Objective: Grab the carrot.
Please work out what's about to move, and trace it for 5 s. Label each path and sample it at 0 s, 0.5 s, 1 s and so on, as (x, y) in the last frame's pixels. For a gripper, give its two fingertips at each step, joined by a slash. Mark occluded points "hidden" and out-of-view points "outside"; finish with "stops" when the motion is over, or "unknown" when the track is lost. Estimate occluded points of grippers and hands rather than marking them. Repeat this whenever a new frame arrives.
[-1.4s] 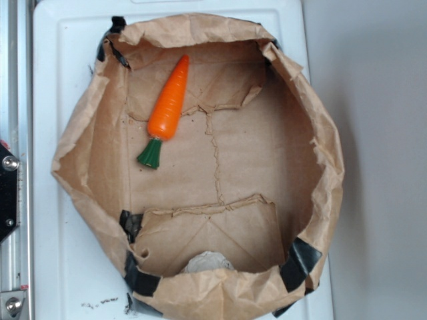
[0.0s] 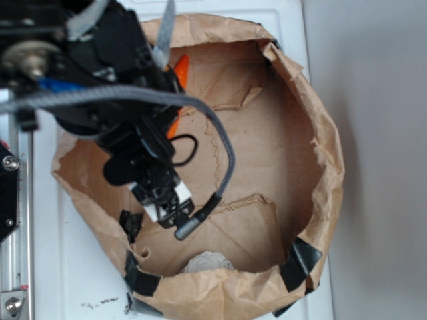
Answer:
orange toy carrot: (165, 112) (165, 112) (165, 112) (165, 112) (165, 112) (165, 112) (166, 114) (167, 116) (163, 117) (158, 115) (163, 100)
black robot gripper: (105, 145)/(153, 199) (97, 133)/(140, 182) (95, 131)/(137, 179) (111, 122)/(155, 169) (137, 110)/(183, 150) (153, 110)/(199, 147) (148, 108)/(195, 142) (139, 102)/(187, 135) (142, 109)/(177, 136) (139, 111)/(169, 135) (144, 95)/(175, 120)

